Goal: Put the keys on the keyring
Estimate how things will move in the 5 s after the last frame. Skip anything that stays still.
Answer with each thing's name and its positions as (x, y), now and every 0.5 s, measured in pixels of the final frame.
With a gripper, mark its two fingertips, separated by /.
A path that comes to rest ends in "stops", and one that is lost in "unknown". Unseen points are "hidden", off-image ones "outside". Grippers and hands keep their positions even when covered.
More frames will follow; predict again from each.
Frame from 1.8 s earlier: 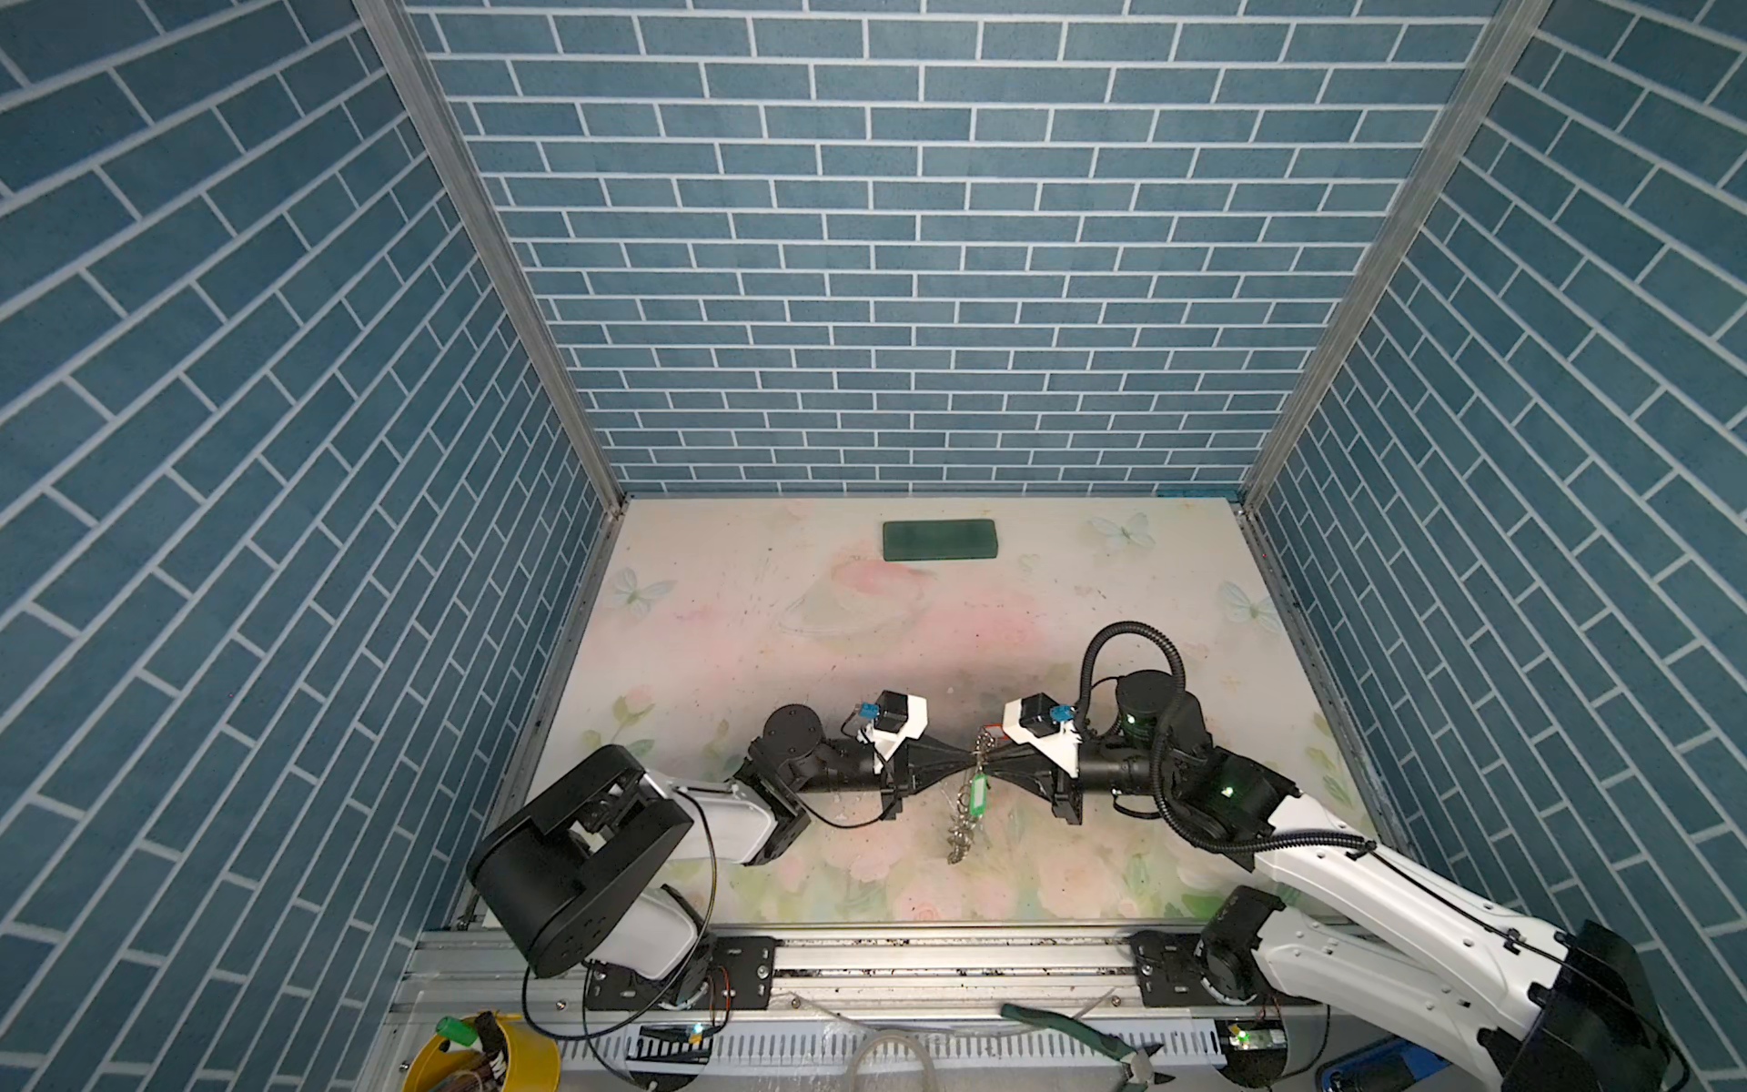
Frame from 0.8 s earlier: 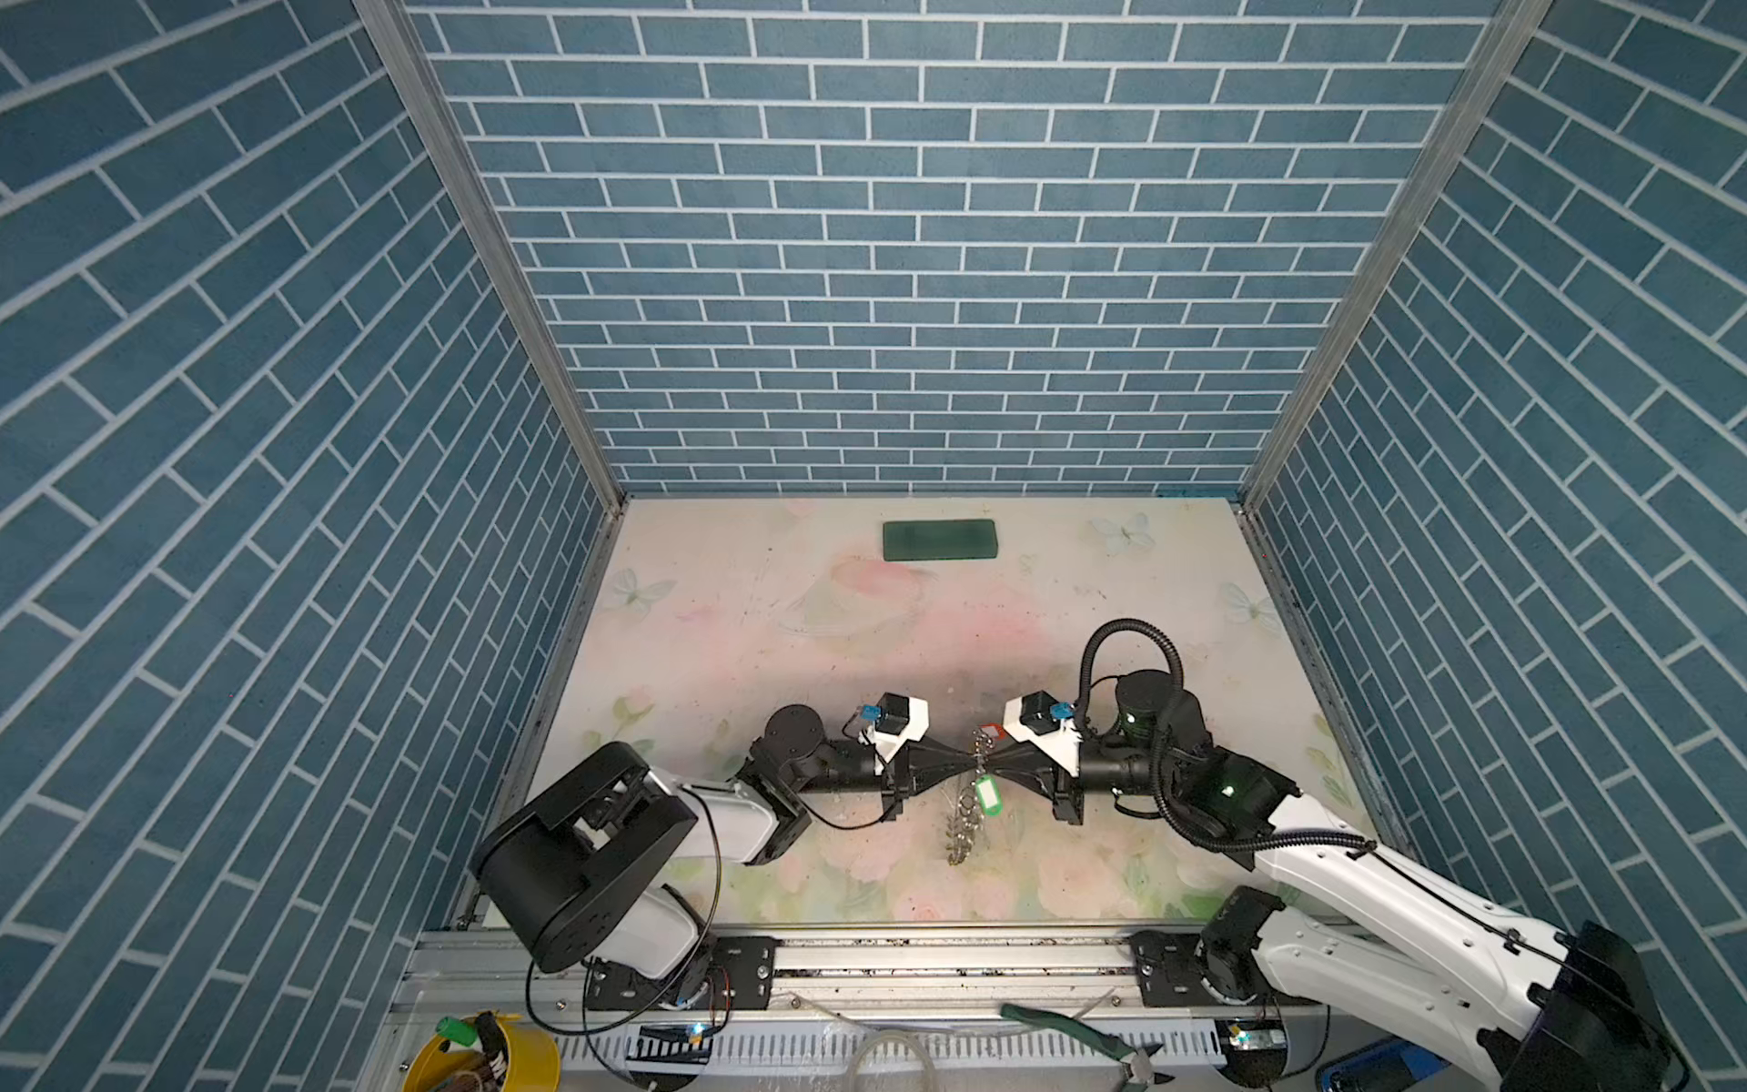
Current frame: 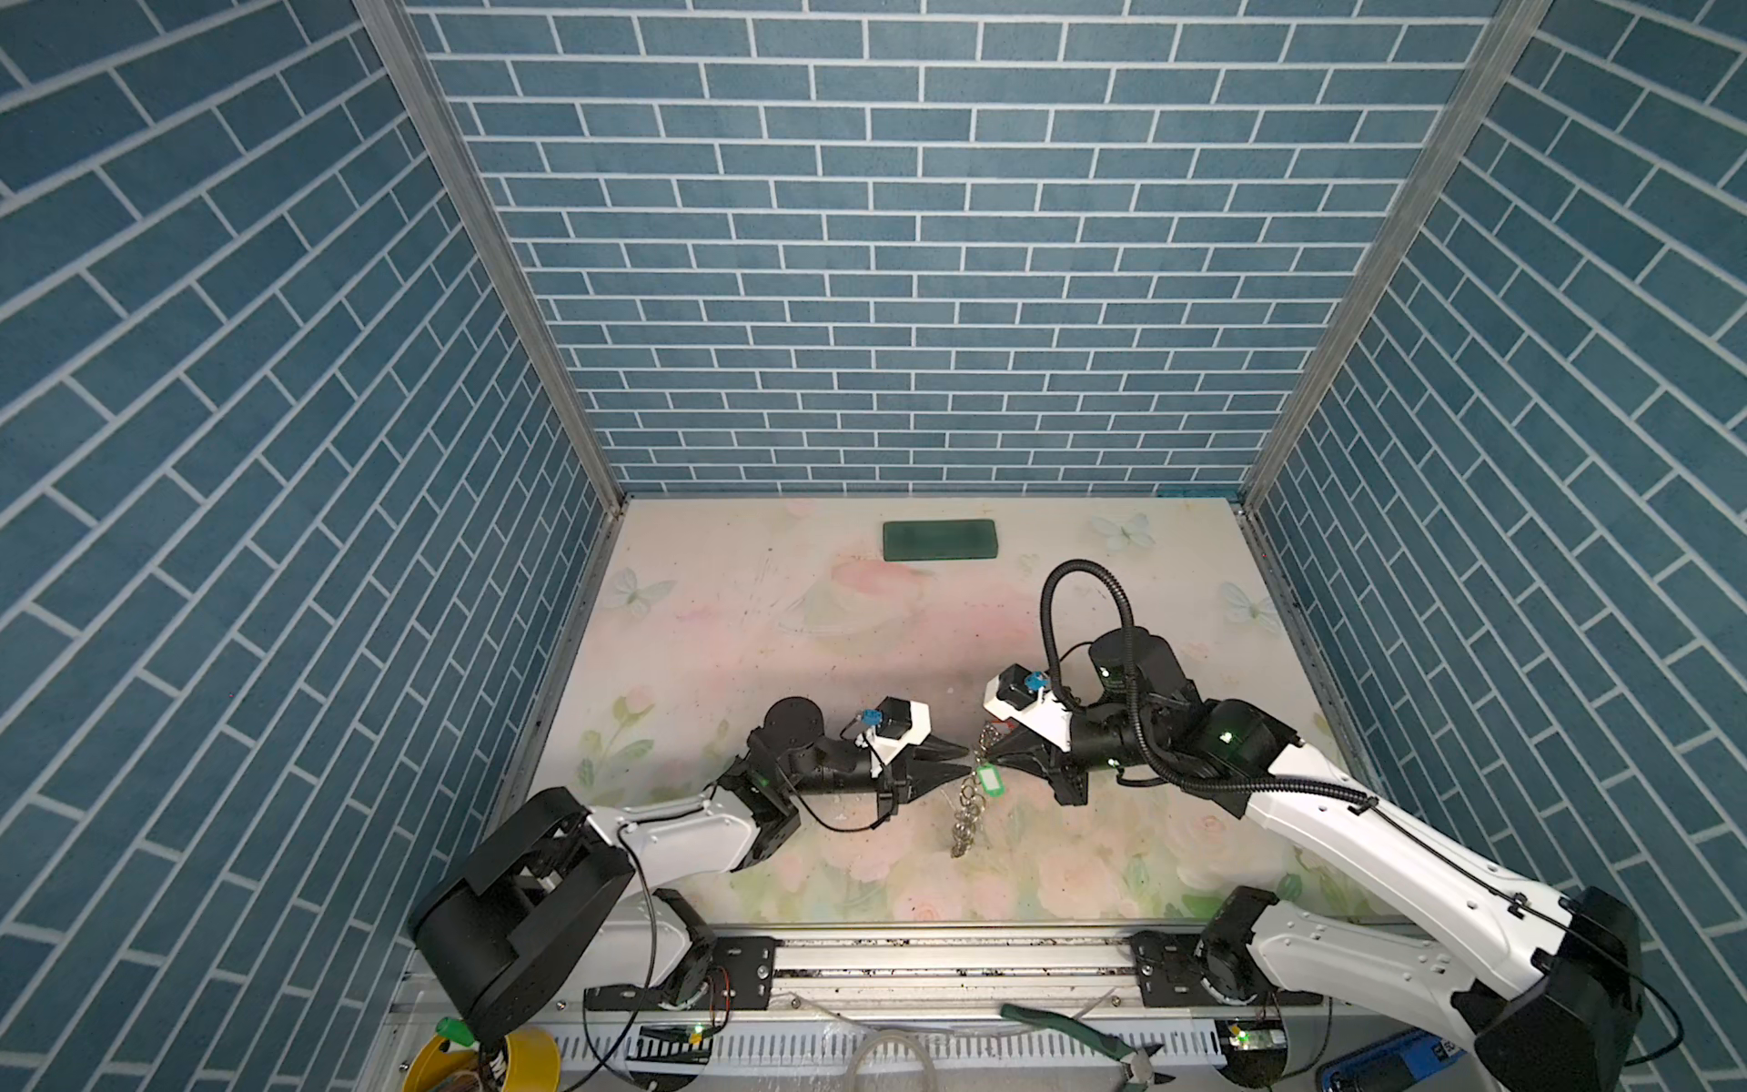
large metal keyring with small rings: (969, 803) (946, 810) (943, 809) (947, 815) (949, 804) (948, 791) (942, 766) (935, 752) stops
key with green tag: (988, 778) (983, 793) (983, 799) (975, 805) (974, 797) (970, 784) (962, 753) (956, 733) (949, 729) (941, 724) (937, 722)
key with red tag: (994, 734) (1007, 793) (1011, 801) (1024, 815) (1022, 800) (1019, 782) (997, 744) (983, 721) hidden hidden hidden
robot's left gripper: (968, 754)/(970, 771) (967, 756)/(969, 773) (974, 771)/(974, 787) (974, 777)/(974, 781) (975, 767)/(975, 771) (970, 757)/(970, 760) (961, 727)/(962, 730) (949, 707)/(951, 709) (949, 705)/(950, 707) (941, 695)/(943, 697) (940, 689)/(942, 690)
robot's right gripper: (988, 757)/(988, 756) (987, 778)/(987, 778) (983, 781)/(983, 780) (982, 785)/(982, 785) (985, 771)/(985, 771) (985, 736)/(987, 726) (988, 747)/(990, 740) (961, 734)/(964, 724) (956, 729)/(958, 724) (942, 722)/(942, 721) (936, 731)/(937, 728)

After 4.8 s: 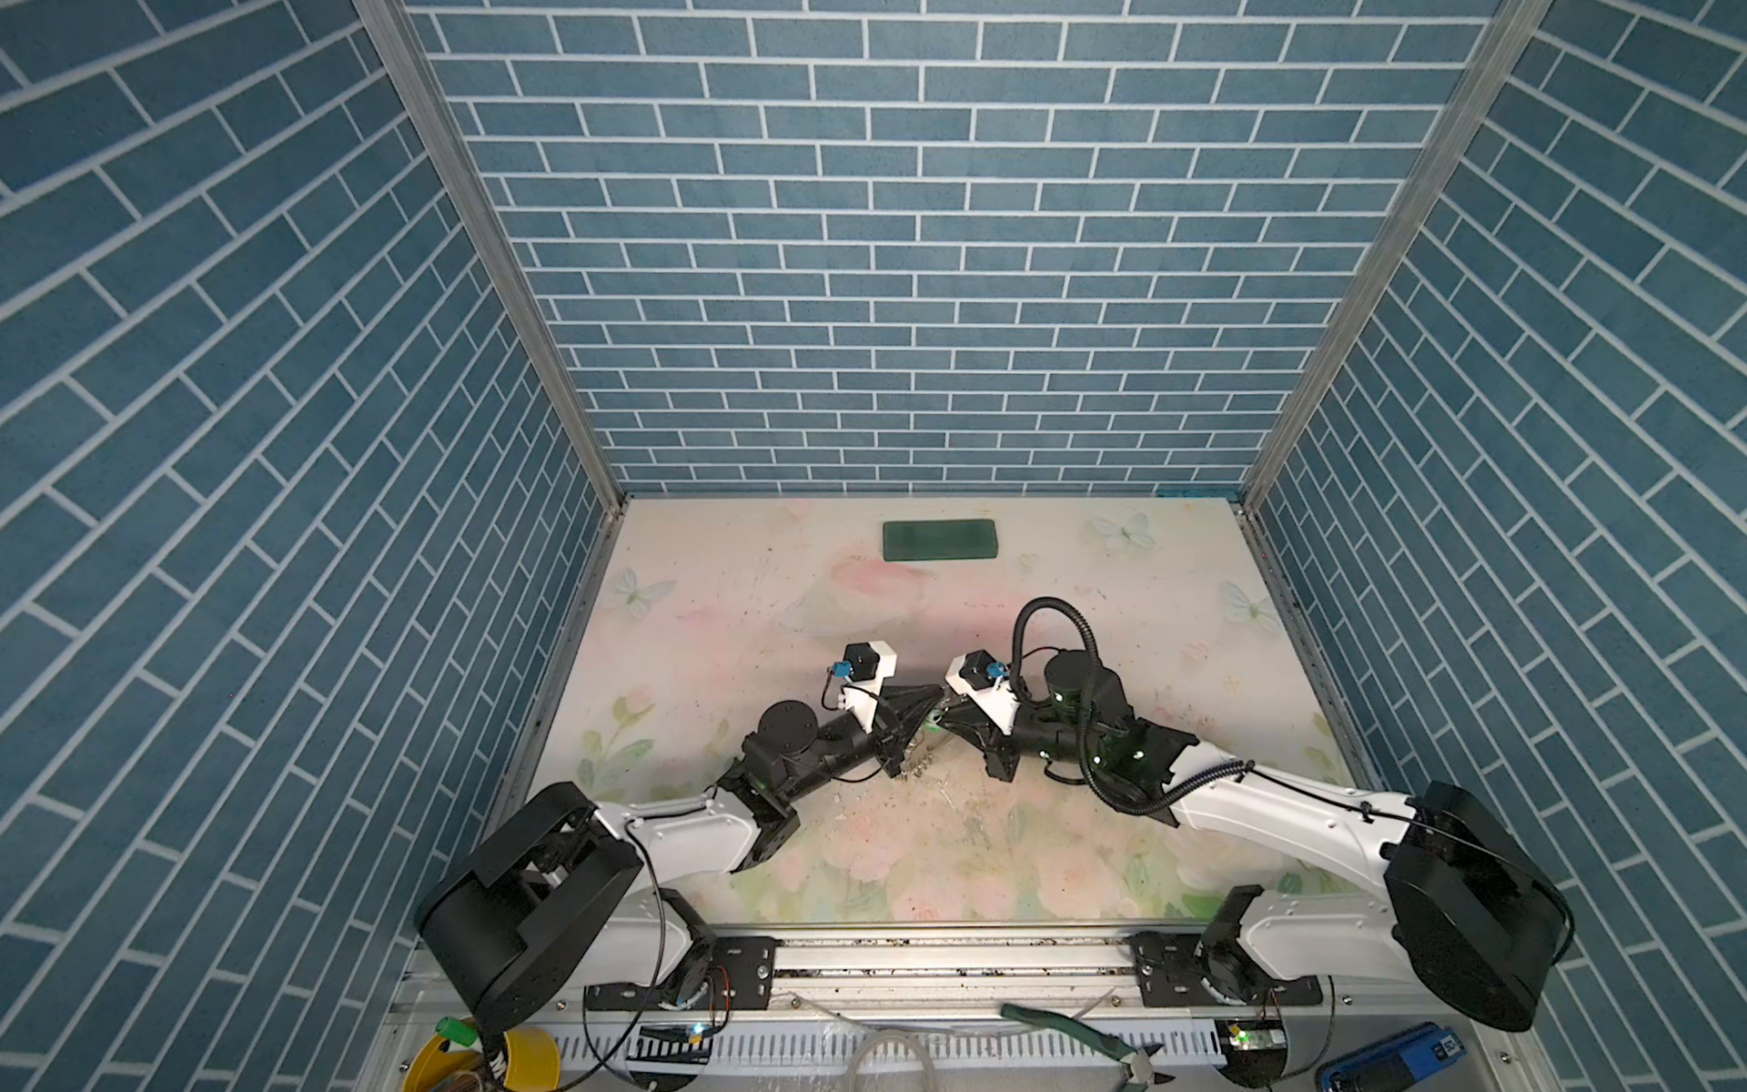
large metal keyring with small rings: (923, 743) (930, 745) (927, 751) (926, 751) (924, 750) (920, 748) (927, 746) (944, 740) (974, 786) stops
key with green tag: (936, 721) (939, 723) (934, 725) (936, 724) (936, 723) (936, 723) (942, 727) (958, 729) (999, 743) (988, 756) (981, 765)
key with red tag: hidden (955, 702) (961, 703) (961, 714) (961, 712) (961, 708) (978, 723) (988, 737) hidden (1010, 751) hidden
robot's left gripper: (941, 689)/(942, 691) (942, 687)/(943, 688) (943, 691)/(944, 692) (943, 694)/(944, 695) (943, 693)/(944, 694) (943, 694)/(944, 695) (944, 695)/(945, 696) (947, 700)/(954, 711) (944, 710)/(957, 746) (951, 713)/(962, 751) (970, 728)/(971, 740)
robot's right gripper: (936, 720)/(936, 719) (950, 730)/(955, 719) (959, 710)/(965, 699) (952, 701)/(959, 696) (955, 703)/(962, 700) (951, 707)/(958, 704) (949, 714)/(949, 714) (970, 713)/(970, 713) (996, 723)/(996, 723) (995, 737)/(995, 736) (984, 741)/(984, 741)

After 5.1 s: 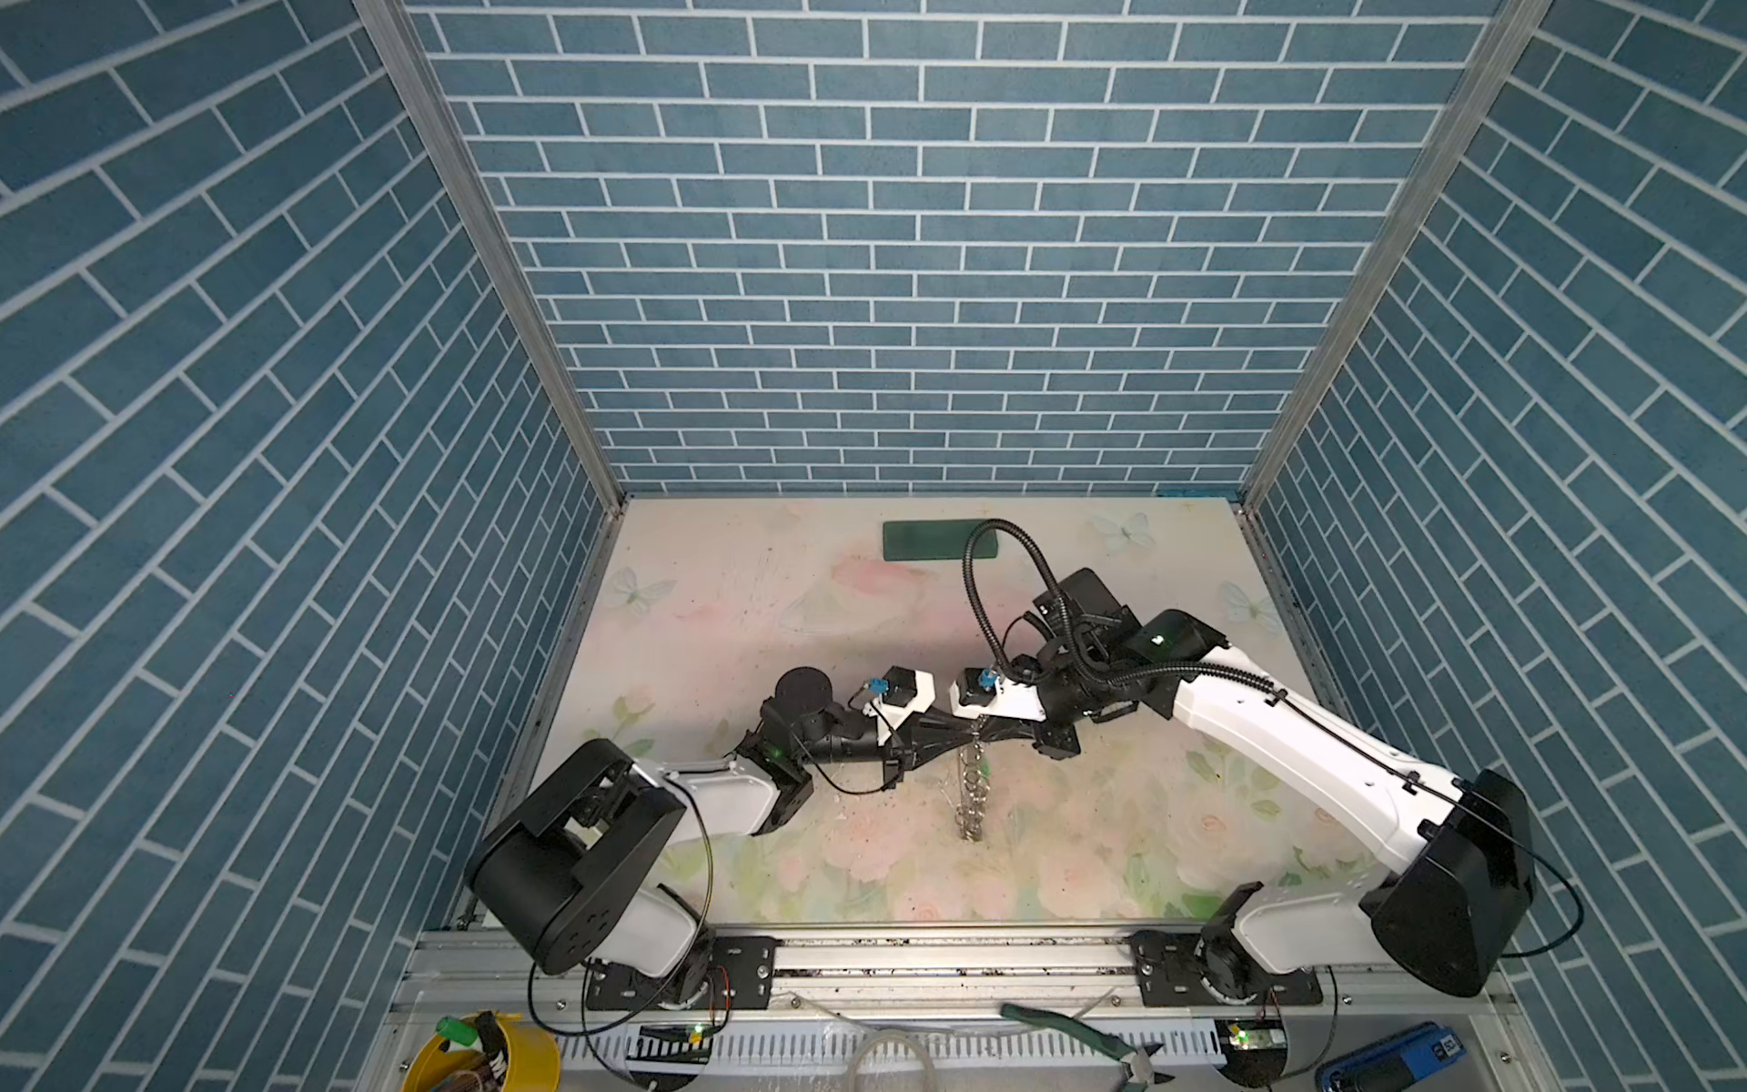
key with red tag: hidden hidden hidden (972, 693) (974, 705) (976, 707) (978, 707) (981, 708) (986, 715) (991, 721) (1007, 751)

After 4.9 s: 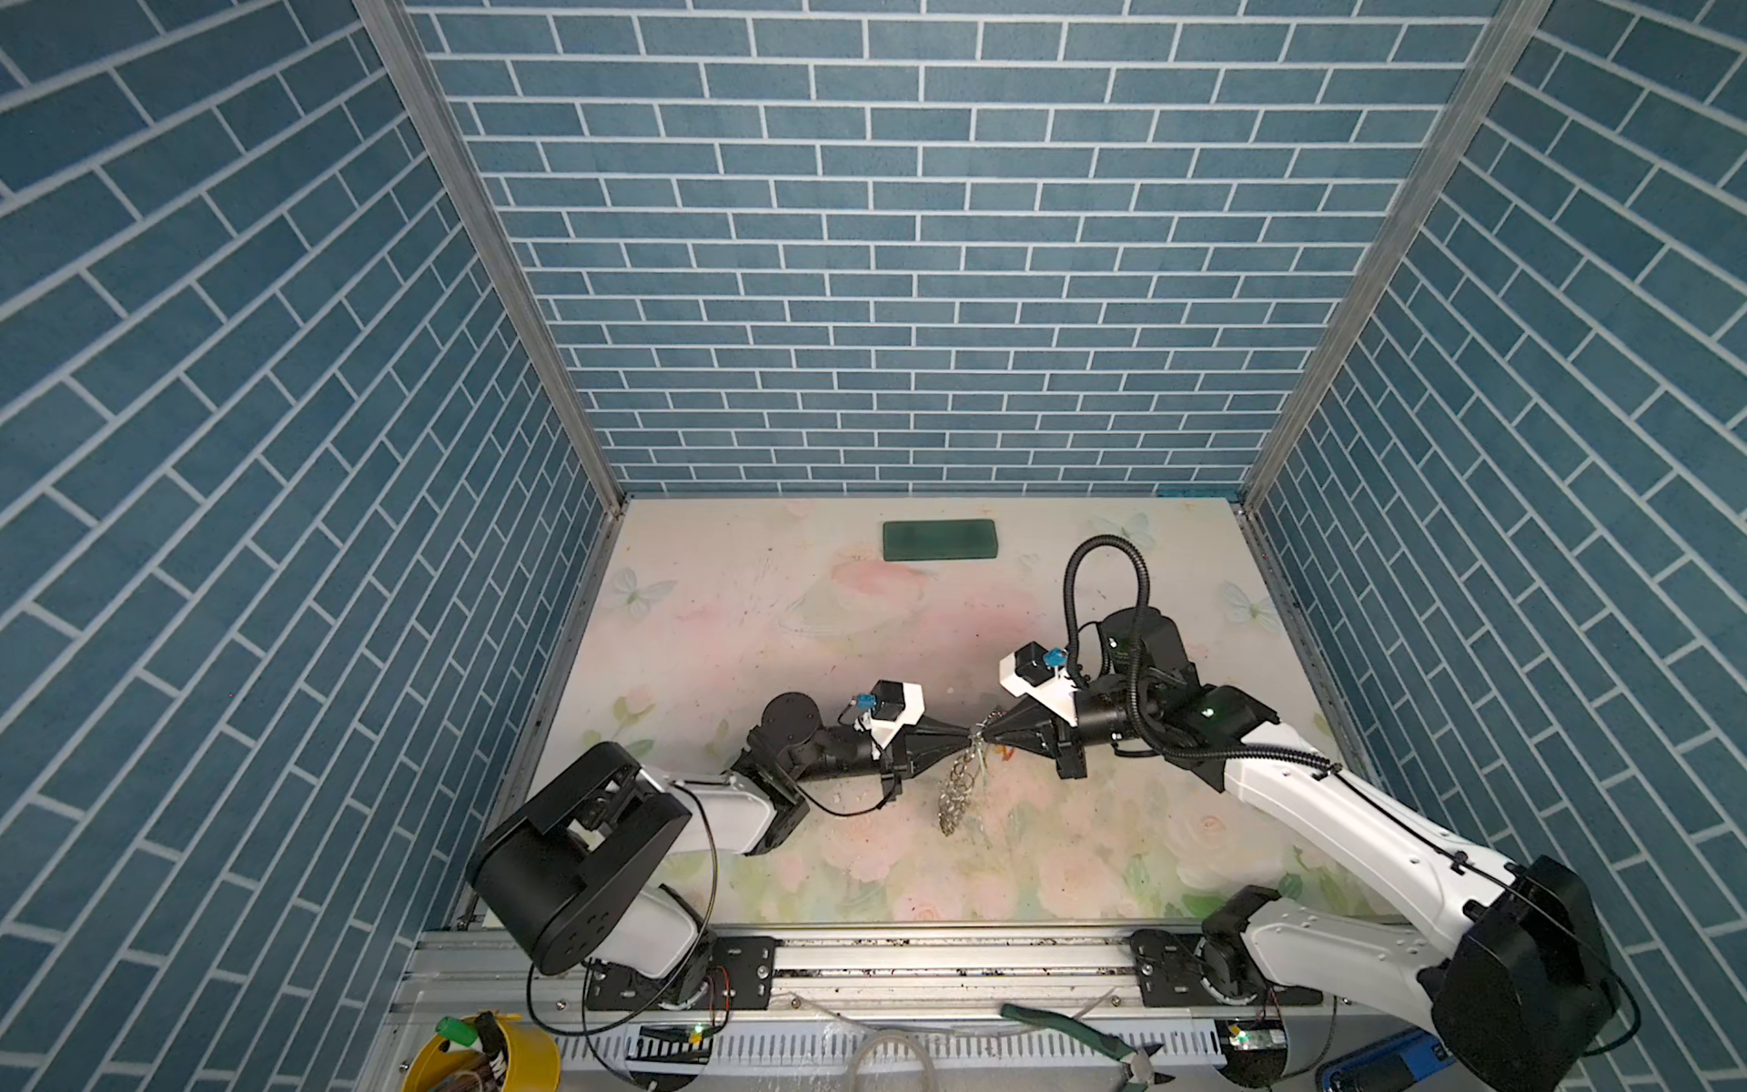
large metal keyring with small rings: (961, 781) (959, 800) (960, 817) (955, 819) (959, 806) (961, 775) (955, 775) (953, 773) (951, 771) (950, 758) (955, 751)
key with red tag: (1007, 751) hidden hidden hidden hidden (974, 713) (972, 710) (972, 713) (970, 713) (965, 700) (964, 686)
robot's left gripper: (969, 735)/(970, 743) (966, 751)/(967, 761) (968, 766)/(968, 770) (970, 768)/(970, 769) (968, 752)/(968, 754) (963, 730)/(963, 731) (963, 727)/(963, 728) (963, 727)/(963, 728) (957, 717)/(958, 718) (956, 709)/(956, 710) (953, 698)/(953, 699)
robot's right gripper: (984, 735)/(984, 735) (985, 762)/(985, 762) (981, 771)/(981, 771) (976, 775)/(976, 775) (975, 763)/(975, 741) (978, 756)/(982, 736) (967, 751)/(972, 729) (968, 748)/(973, 732) (968, 746)/(968, 745) (951, 748)/(951, 748) (960, 755)/(964, 740)

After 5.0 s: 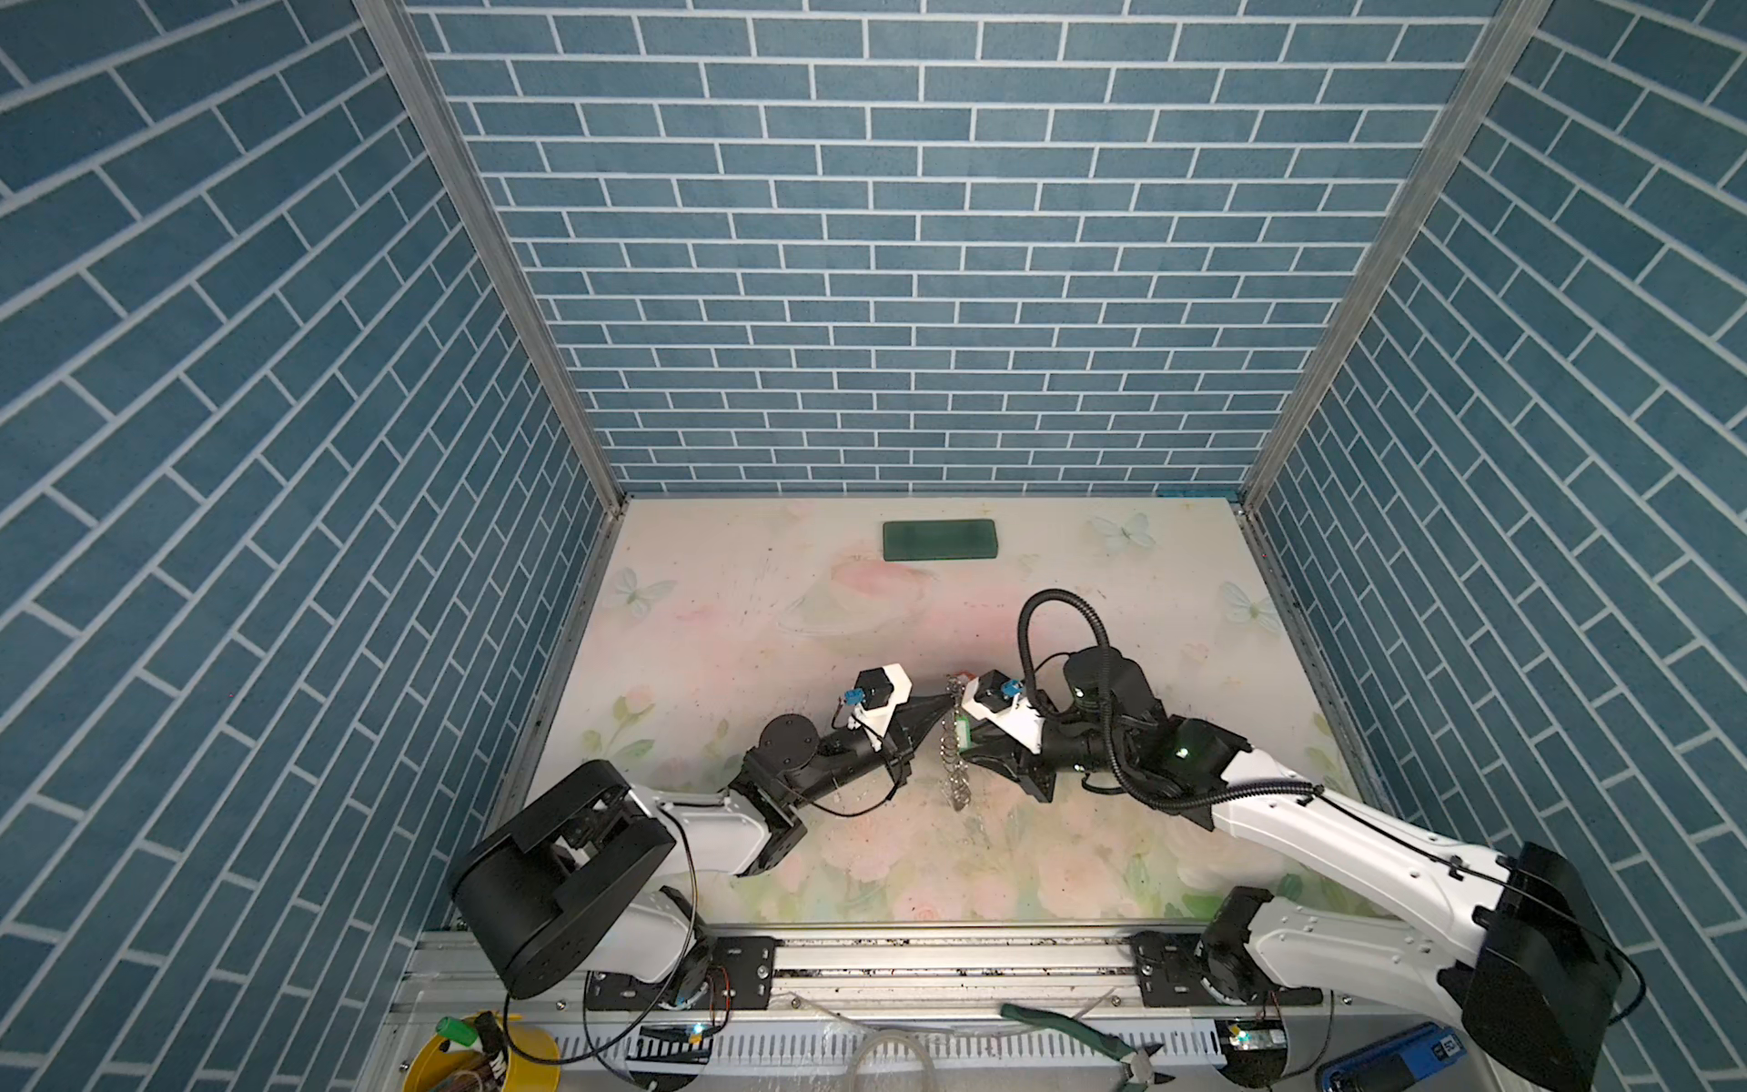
large metal keyring with small rings: (955, 751) (967, 772) (964, 784) (970, 785) (968, 792) stops
key with green tag: (964, 734) (970, 756) (972, 767) stops
key with red tag: (964, 685) (964, 703) (980, 715) (978, 715) (977, 721) (986, 719) (995, 722) (989, 730) stops
robot's left gripper: (953, 698)/(953, 699) (961, 717)/(962, 718) (974, 733)/(974, 734) (975, 736)/(976, 738) (977, 742)/(977, 743) (979, 743)/(979, 744) (981, 740)/(981, 743) (963, 736)/(965, 751) (969, 757)/(969, 768) stops

